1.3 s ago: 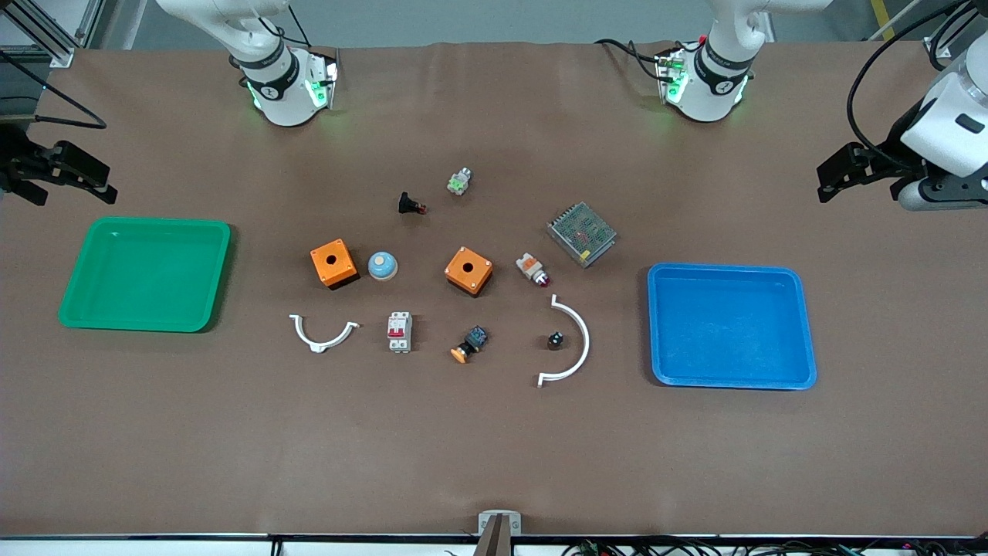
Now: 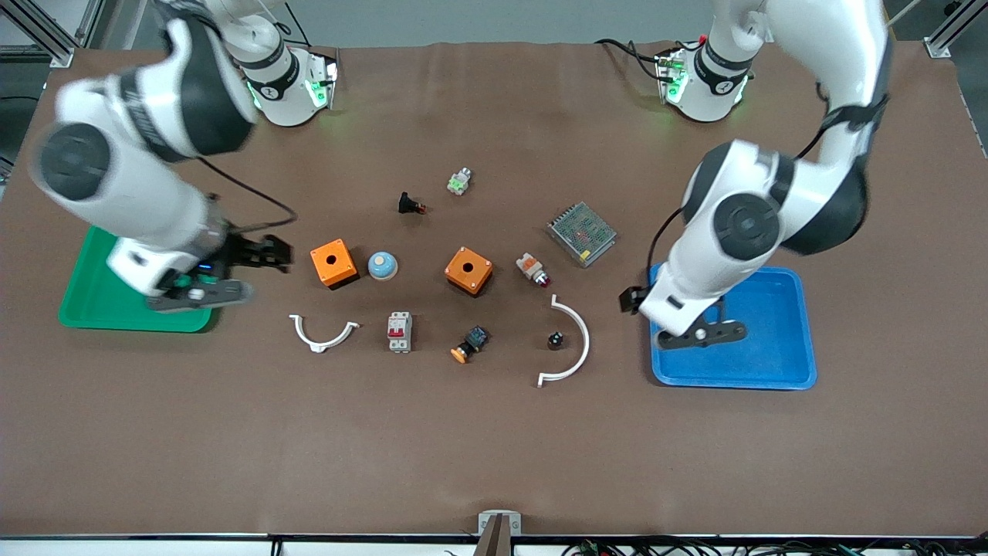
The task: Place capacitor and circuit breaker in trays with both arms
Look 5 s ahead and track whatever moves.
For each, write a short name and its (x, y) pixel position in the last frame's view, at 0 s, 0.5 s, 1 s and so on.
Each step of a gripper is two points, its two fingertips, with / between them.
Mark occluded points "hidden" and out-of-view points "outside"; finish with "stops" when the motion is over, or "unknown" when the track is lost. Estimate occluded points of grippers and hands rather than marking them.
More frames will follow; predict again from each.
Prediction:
white and red circuit breaker: (400, 332) (400, 332) (400, 332) (400, 332) (400, 332) (386, 331) (328, 327) (270, 322) (202, 301) (165, 281) (157, 274)
small black capacitor: (556, 340) hidden hidden hidden hidden (667, 358) (716, 356) (765, 354) (758, 352) (738, 344) (733, 338)
robot's left gripper: (632, 310)/(682, 303) (546, 343)/(584, 328) (539, 349)/(567, 336) (543, 345)/(556, 339) (576, 371)/(590, 364) (684, 358)/(701, 352) (750, 351)/(766, 344) (776, 348)/(791, 342) (750, 354)/(764, 349) (732, 343)/(745, 338) (726, 343)/(748, 335)
robot's right gripper: (231, 275)/(285, 268) (323, 287)/(372, 281) (366, 298)/(411, 298) (381, 319)/(424, 320) (380, 326)/(421, 327) (389, 331)/(418, 332) (376, 348)/(393, 350) (277, 327)/(296, 330) (187, 300)/(205, 300) (145, 279)/(161, 278) (153, 267)/(168, 266)

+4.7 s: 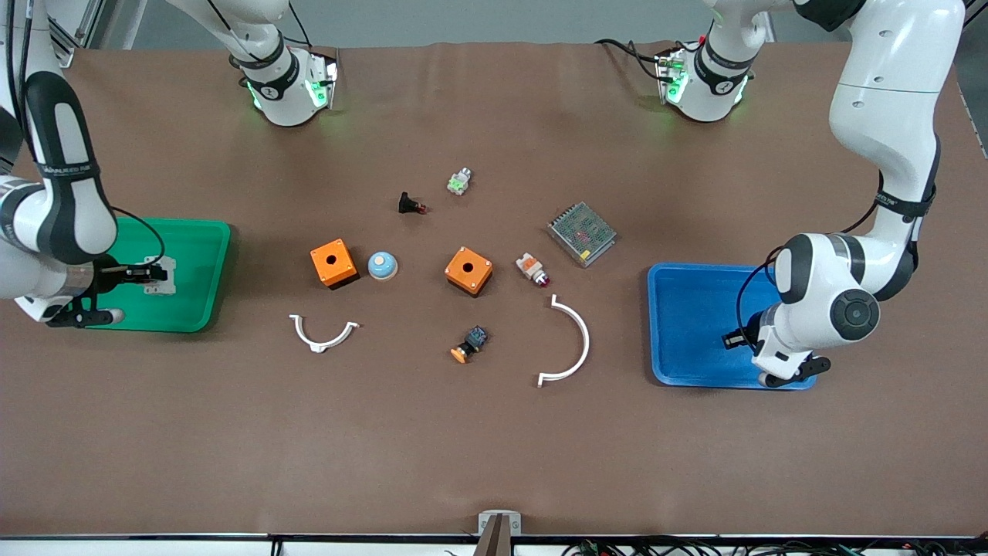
robot's left gripper: (727, 339)/(741, 335) (729, 349)/(762, 337) (785, 342)/(836, 330) (840, 261)/(904, 254) (852, 210)/(921, 207) (849, 208)/(918, 206) (853, 208)/(921, 206) (856, 208)/(924, 206) (848, 207)/(916, 207) stops
robot's right gripper: (147, 276)/(164, 275) (147, 271)/(163, 270) (145, 274)/(161, 274) (143, 281)/(171, 279) (87, 297)/(135, 290) (111, 290)/(164, 287) (70, 256)/(127, 262) (61, 259)/(120, 264) (63, 255)/(125, 258) (57, 242)/(118, 241) (55, 242)/(118, 241)

